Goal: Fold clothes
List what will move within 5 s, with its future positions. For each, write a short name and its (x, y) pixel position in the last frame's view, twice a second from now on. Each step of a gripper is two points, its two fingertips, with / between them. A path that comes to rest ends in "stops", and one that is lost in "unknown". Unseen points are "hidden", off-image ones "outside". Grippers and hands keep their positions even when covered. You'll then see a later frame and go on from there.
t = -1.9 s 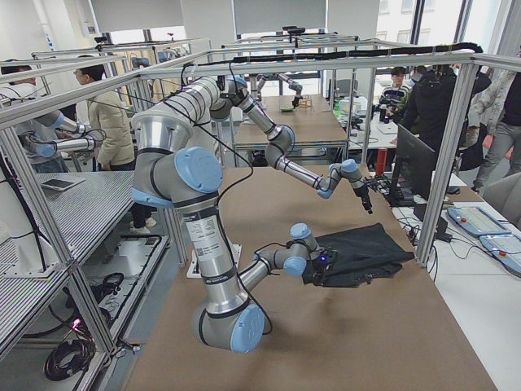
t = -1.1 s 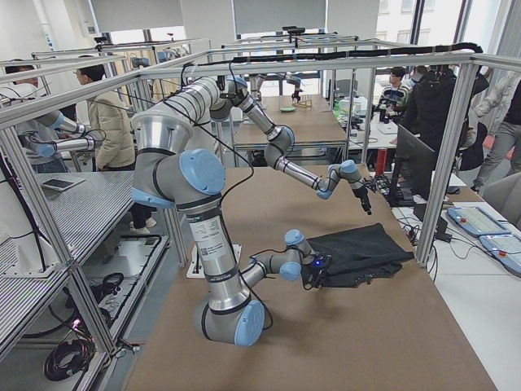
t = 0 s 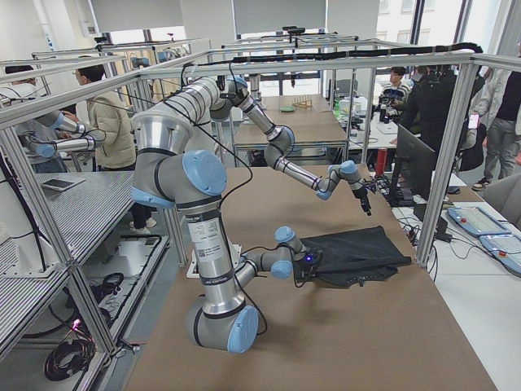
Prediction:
black garment: (348, 257) (342, 259) (336, 262) (330, 264) stops
left gripper: (304, 281)/(308, 280) (297, 282)/(301, 281) (290, 283)/(294, 282) (283, 284)/(287, 283) (293, 282)/(296, 279) (304, 279)/(307, 274) (314, 277)/(317, 270) (315, 285)/(317, 279) (315, 293)/(317, 287) (311, 294)/(313, 288) (301, 284)/(302, 278)

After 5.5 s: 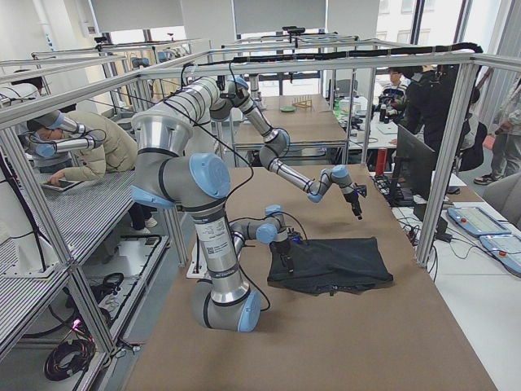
left gripper: (291, 274)/(291, 268) (288, 274)/(289, 269) (285, 275)/(286, 270) (282, 275)/(284, 270) (281, 275)/(282, 271) (279, 279)/(280, 276) (277, 283)/(279, 280) (282, 286)/(284, 282) (301, 288)/(303, 283) (320, 290)/(322, 284) (336, 290)/(338, 284)

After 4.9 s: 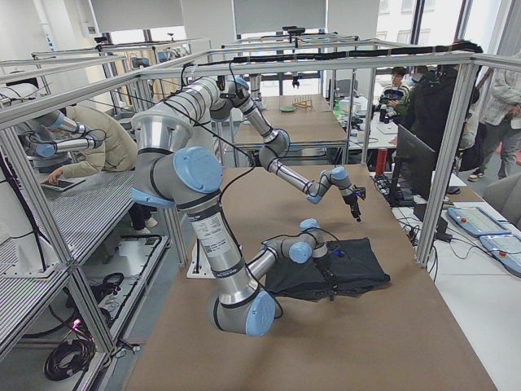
left gripper: (335, 292)/(336, 285) (341, 285)/(342, 279) (348, 279)/(349, 273) (355, 279)/(356, 274) (364, 290)/(366, 287) (373, 301)/(375, 299) (374, 299)/(377, 297) (375, 297)/(378, 295) (375, 297)/(378, 295) (374, 298)/(376, 296) (369, 296)/(372, 293)
right gripper: (357, 222)/(360, 220) (357, 222)/(360, 220) (357, 222)/(360, 220) (357, 222)/(360, 220) (357, 223)/(360, 221) (357, 223)/(360, 222) (354, 221)/(357, 220) (351, 220)/(354, 219) (348, 218)/(351, 218) (341, 218)/(345, 217) (336, 218)/(339, 217)

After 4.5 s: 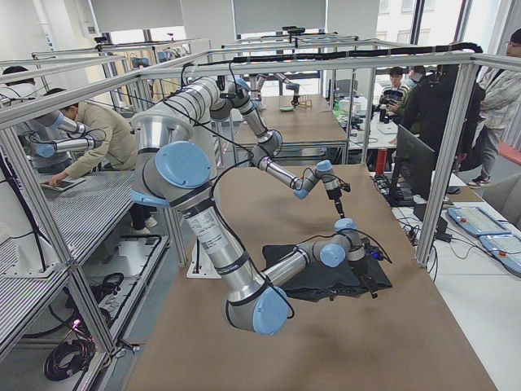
left gripper: (374, 298)/(376, 296) (368, 296)/(372, 293) (356, 289)/(360, 287) (328, 275)/(335, 273) (318, 270)/(325, 269) (316, 270)/(323, 269) (314, 271)/(321, 270) stops
right gripper: (341, 218)/(344, 217) (336, 218)/(339, 217) (323, 220)/(327, 219) (297, 226)/(302, 225) (284, 232)/(289, 230) (277, 237)/(282, 235) (270, 242)/(276, 240) (267, 244)/(273, 243) stops

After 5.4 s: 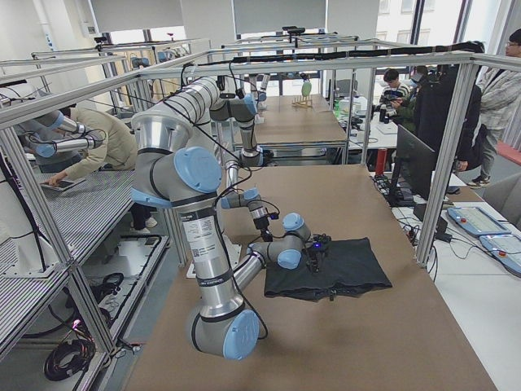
left gripper: (311, 273)/(317, 271) (311, 273)/(317, 271) (311, 273)/(317, 272) (310, 276)/(315, 274) (309, 278)/(314, 277) (309, 279)/(313, 277) (309, 279)/(313, 278) (308, 281)/(313, 279) (307, 285)/(313, 283) (307, 289)/(312, 287) (305, 290)/(311, 288)
right gripper: (267, 244)/(271, 243) (269, 243)/(272, 242) (273, 239)/(277, 237) (276, 235)/(280, 233) stops

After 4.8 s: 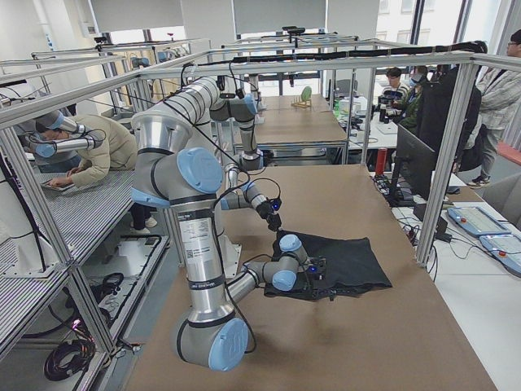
left gripper: (306, 291)/(312, 289) (305, 289)/(311, 288) (304, 288)/(310, 287) (308, 290)/(315, 289) (318, 298)/(326, 297) (324, 303)/(333, 302) (325, 305)/(334, 305) (325, 306)/(333, 306) stops
right gripper: (277, 231)/(280, 230) (276, 232)/(280, 230) (275, 233)/(278, 231) (272, 235)/(275, 233) (270, 238)/(274, 236) (270, 240)/(273, 239) (271, 242)/(274, 241) (272, 243)/(275, 242) stops

